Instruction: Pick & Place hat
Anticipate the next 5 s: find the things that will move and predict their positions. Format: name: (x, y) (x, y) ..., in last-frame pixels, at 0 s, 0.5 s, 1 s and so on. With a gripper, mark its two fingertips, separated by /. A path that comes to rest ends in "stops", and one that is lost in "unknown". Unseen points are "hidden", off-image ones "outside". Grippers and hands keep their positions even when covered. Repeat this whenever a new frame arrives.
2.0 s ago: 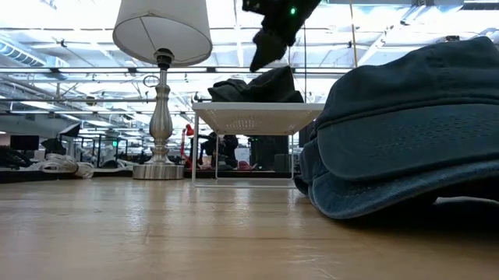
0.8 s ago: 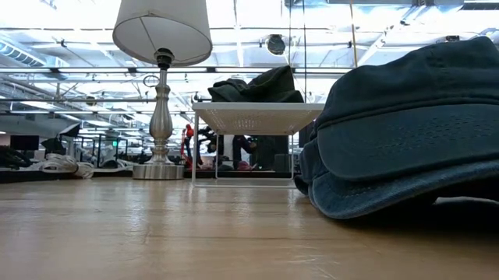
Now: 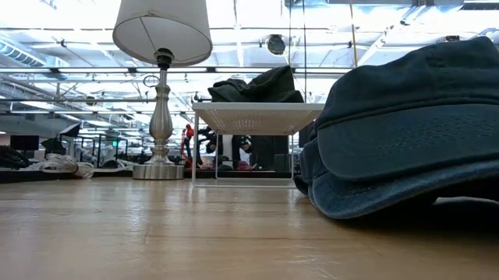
dark grey cap: (421, 110) (421, 110) (421, 110) (421, 110) (421, 110) (425, 105) (435, 90) (441, 58) hidden hidden hidden
blue denim cap: (407, 167) (407, 167) (407, 167) (407, 167) (407, 167) (407, 167) (407, 167) (396, 164) (383, 162) stops
robot's left gripper: outside outside (248, 1)/outside (268, 105)/(329, 43) (313, 157)/(372, 112) (351, 143)/(399, 76) (369, 122)/(396, 79) (391, 81)/(392, 79) outside outside outside

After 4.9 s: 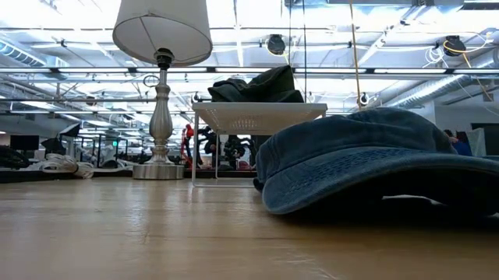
dark grey cap: hidden hidden hidden hidden hidden hidden hidden hidden hidden (310, 23) (292, 20)

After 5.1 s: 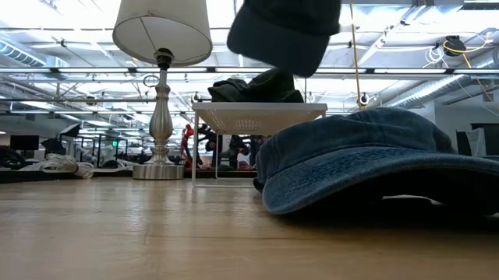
dark grey cap: (285, 19) (267, 34) (261, 54) (261, 68) (261, 75) (261, 78) (260, 78) (257, 71) stops
robot's right gripper: outside outside (263, 6)/(263, 5) (256, 40)/(255, 39) (249, 57)/(248, 56) (248, 68)/(248, 67) (251, 59)/(249, 55) (253, 47)/(253, 38) (258, 47)/(256, 42) (262, 27)/(262, 27) (265, 27)/(263, 27)

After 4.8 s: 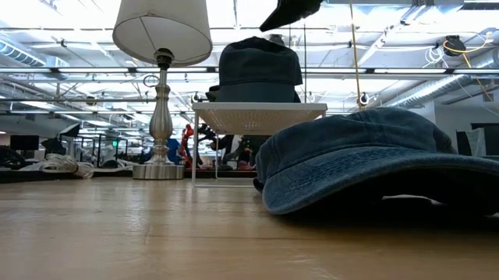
dark grey cap: (260, 72) (260, 72) (260, 72) (260, 71) (260, 71) (260, 70) (261, 65) (263, 41) (263, 47) (262, 63) (262, 69)
robot's right gripper: (263, 28)/(262, 27) (291, 51)/(290, 57) (303, 78)/(308, 86) (297, 80)/(300, 91) (286, 80)/(289, 93) (286, 87)/(287, 94) (287, 85)/(287, 85) (294, 37)/(293, 37) (305, 41)/(305, 41) (293, 61)/(293, 62) (291, 70)/(290, 78)

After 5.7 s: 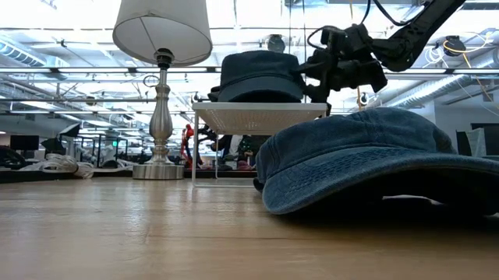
robot's right gripper: (292, 68)/(290, 83) (295, 64)/(292, 86) (308, 71)/(305, 91) (304, 40)/(301, 58) (292, 29)/(288, 45) (270, 63)/(270, 75) (267, 59)/(266, 71) (279, 17)/(277, 35) outside/(307, 17) outside outside

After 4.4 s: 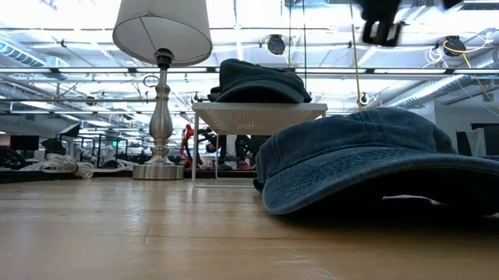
blue denim cap: (380, 162) (380, 162) (380, 162) (380, 162) (380, 162) (380, 162) (380, 162) (379, 162) (375, 161) (370, 139) (380, 104)
robot's right gripper: outside outside outside (451, 4)/outside (385, 46)/(405, 87) (369, 80)/(387, 102) (390, 110)/(407, 128) (400, 120)/(412, 136) (403, 152)/(405, 154) (398, 59)/(398, 60) outside

